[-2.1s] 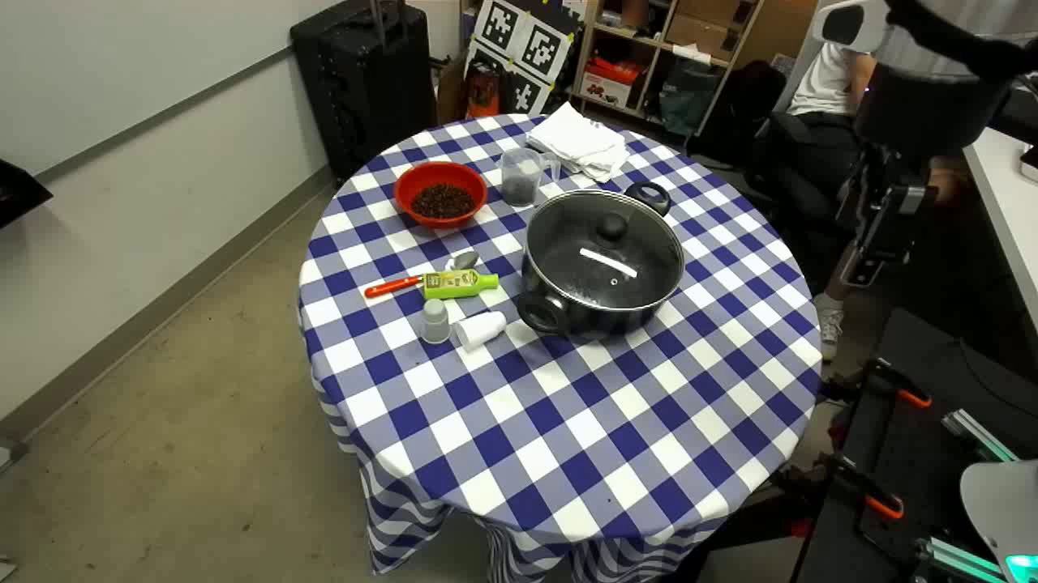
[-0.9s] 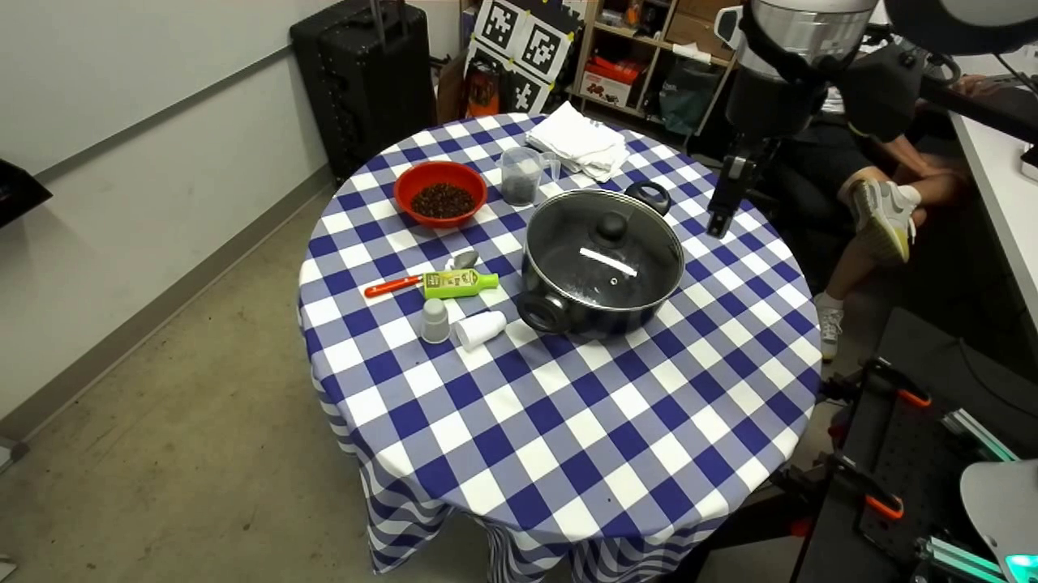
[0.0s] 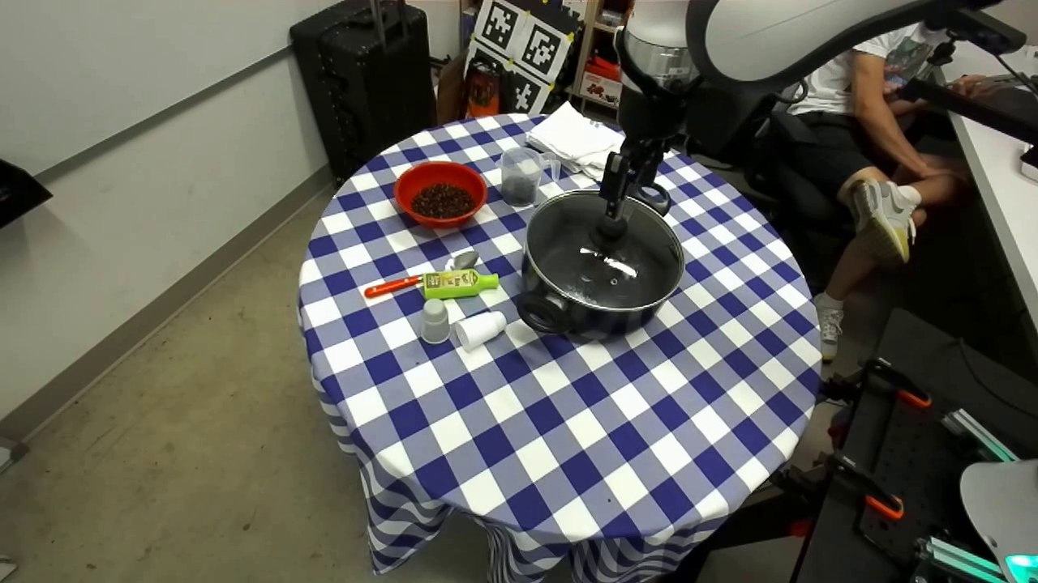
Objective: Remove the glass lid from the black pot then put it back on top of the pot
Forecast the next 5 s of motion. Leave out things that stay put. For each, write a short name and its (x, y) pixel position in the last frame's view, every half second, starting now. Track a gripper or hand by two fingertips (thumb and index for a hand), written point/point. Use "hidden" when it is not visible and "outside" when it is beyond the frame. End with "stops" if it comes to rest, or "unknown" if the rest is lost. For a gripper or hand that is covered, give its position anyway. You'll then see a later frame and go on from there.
glass lid with black knob: (605, 249) (605, 249) (605, 249) (605, 249) (605, 249) (605, 249) (605, 249) (609, 236) (646, 236) (707, 256) (769, 277)
gripper: (644, 184)/(614, 215) (624, 193)/(595, 222) (625, 202)/(600, 231) (621, 209)/(597, 240) (622, 217)/(598, 248) (622, 225)/(604, 248) (621, 223)/(609, 240) (624, 217)/(611, 233) (668, 172)/(654, 189) (782, 179)/(767, 194) (814, 244)/(799, 256)

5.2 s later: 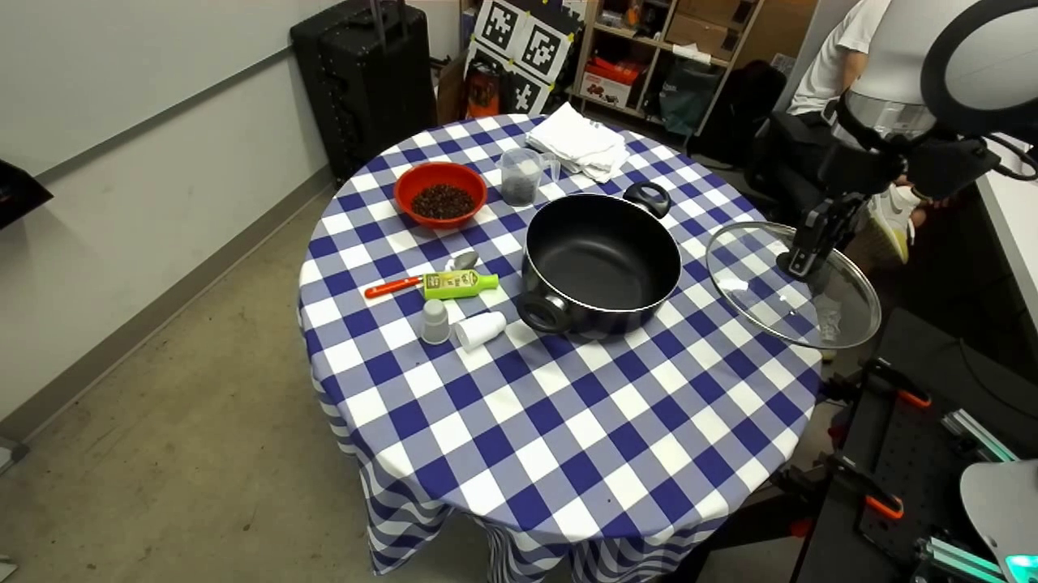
glass lid with black knob: (793, 285) (777, 291) (756, 290) (749, 296) (743, 301) stops
gripper: (814, 260)/(797, 271) (798, 273)/(779, 279) (776, 275)/(756, 278) (767, 285)/(746, 287) (762, 288)/(740, 290) (770, 284)/(730, 287) (769, 289)/(732, 293) (761, 295)/(743, 297) (755, 300)/(753, 300) (761, 288)/(739, 291) (767, 274)/(728, 278)

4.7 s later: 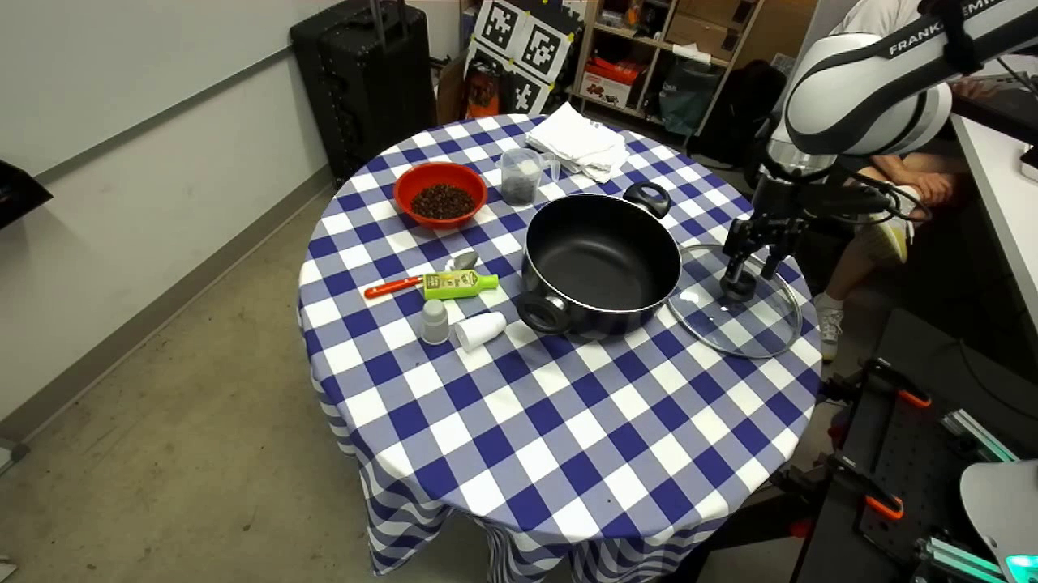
glass lid with black knob: (735, 301) (735, 301) (734, 301) (732, 301) (734, 298) (756, 275) (781, 230) (760, 194) (702, 193) (654, 203) (629, 218)
human hand on the left: (942, 181)/(942, 199) (942, 181)/(941, 199) outside outside outside outside outside outside (895, 60)/(913, 56) (894, 52)/(916, 53) (895, 50)/(918, 53)
gripper: (764, 279)/(732, 282) (766, 276)/(728, 281) (761, 284)/(725, 289) (752, 290)/(732, 292) (753, 289)/(733, 292) (776, 265)/(756, 268) (811, 213)/(788, 220) (794, 168)/(772, 179) (729, 168)/(711, 182) (678, 177)/(662, 193) (652, 192)/(638, 209)

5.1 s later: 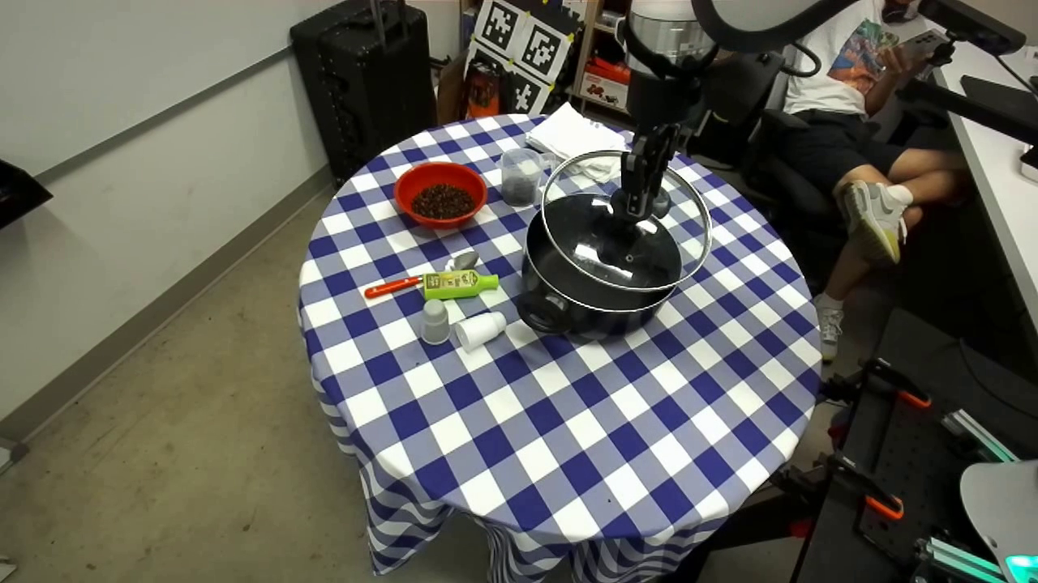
glass lid with black knob: (626, 220) (618, 232) (611, 241) (608, 243) stops
human hand on the left: (895, 50)/(918, 53) (897, 50)/(920, 55) (897, 53)/(920, 57) (897, 58)/(920, 59) (897, 60)/(920, 60) (897, 60)/(920, 60) (909, 46)/(930, 53) (927, 26)/(946, 43) (921, 31)/(936, 49) (918, 29)/(939, 46) (916, 26)/(942, 42)
human hand on the right: outside outside outside (1009, 83)/(1032, 81) (996, 87)/(1015, 86) (980, 90)/(998, 91) (954, 81)/(970, 79) (922, 66)/(935, 60) (927, 75)/(943, 70) (908, 118)/(924, 119) (892, 154)/(907, 159)
gripper: (650, 193)/(637, 210) (640, 207)/(628, 225) (634, 217)/(622, 234) (631, 219)/(619, 236) (629, 220)/(617, 236) (627, 217)/(615, 234) (626, 215)/(614, 231) (627, 220)/(615, 236) (627, 221)/(616, 237) (627, 221)/(616, 238) (629, 206)/(609, 236)

